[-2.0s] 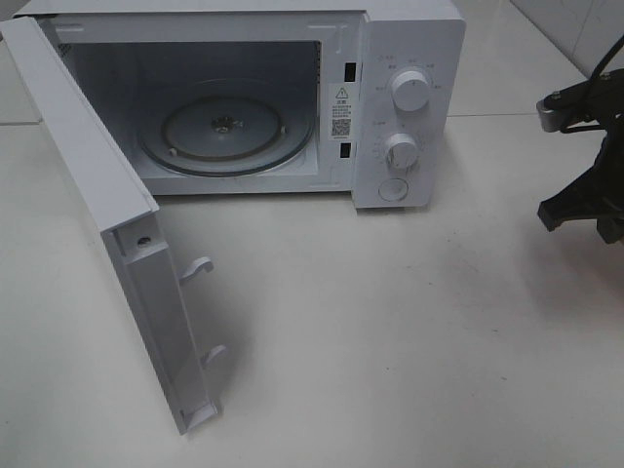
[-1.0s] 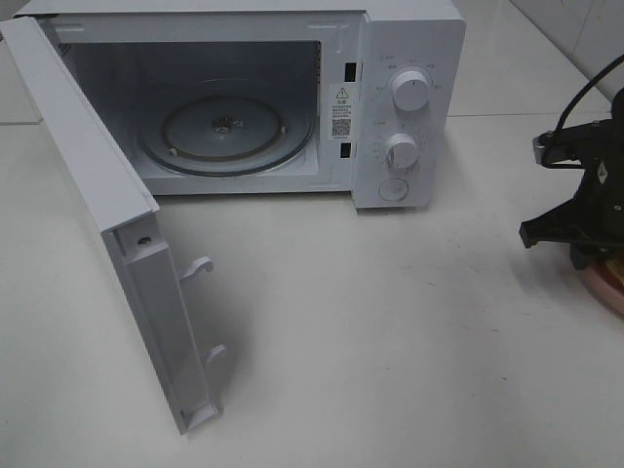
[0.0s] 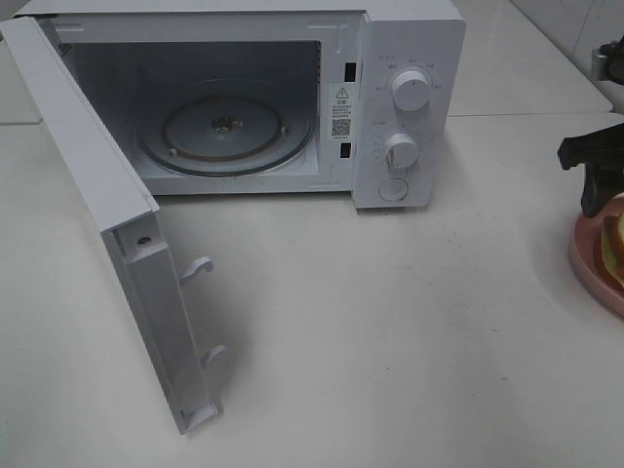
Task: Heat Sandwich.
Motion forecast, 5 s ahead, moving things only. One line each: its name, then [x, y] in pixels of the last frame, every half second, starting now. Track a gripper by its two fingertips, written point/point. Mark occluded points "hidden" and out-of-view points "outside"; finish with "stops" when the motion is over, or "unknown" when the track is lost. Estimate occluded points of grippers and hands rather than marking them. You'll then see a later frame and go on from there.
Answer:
right gripper: [589, 215]/[622, 195] [614, 209]/[622, 200] outside outside outside outside outside outside outside outside outside

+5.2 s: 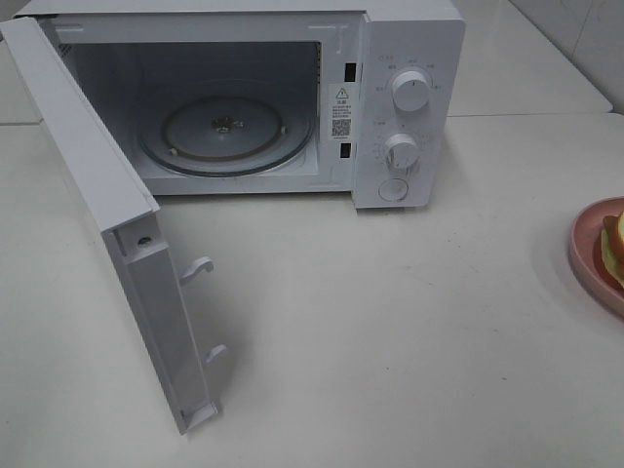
white microwave door: [117, 216] [117, 216] [117, 216] [117, 216] [117, 216] [117, 216] [117, 216] [117, 216] [117, 216] [135, 205] [167, 183]
left gripper: outside outside outside outside outside outside outside [18, 154]/[14, 150] [34, 165]/[29, 162] [63, 157]/[58, 152] [107, 134]/[100, 129]

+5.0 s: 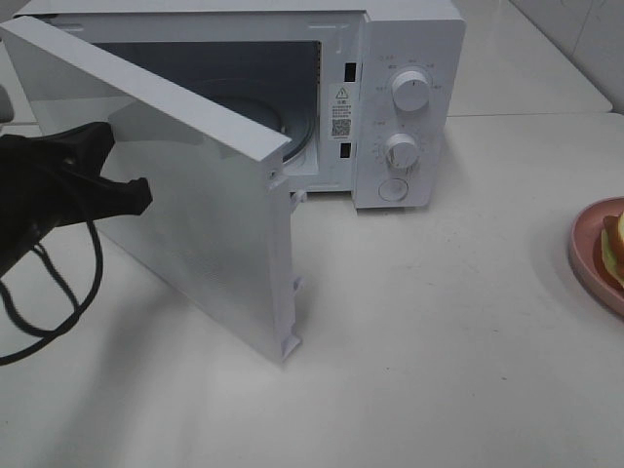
white microwave door: [170, 181] [186, 146] [200, 118] stops
left gripper: [110, 133]/[102, 128] [182, 125]/[172, 123] [246, 117]/[234, 117] [277, 105]/[265, 105] [276, 103]/[264, 103] [283, 94]/[272, 94] [291, 85]/[279, 85] [298, 76]/[287, 76] [326, 144]/[309, 148] [353, 213]/[332, 220] [317, 232]/[293, 242]

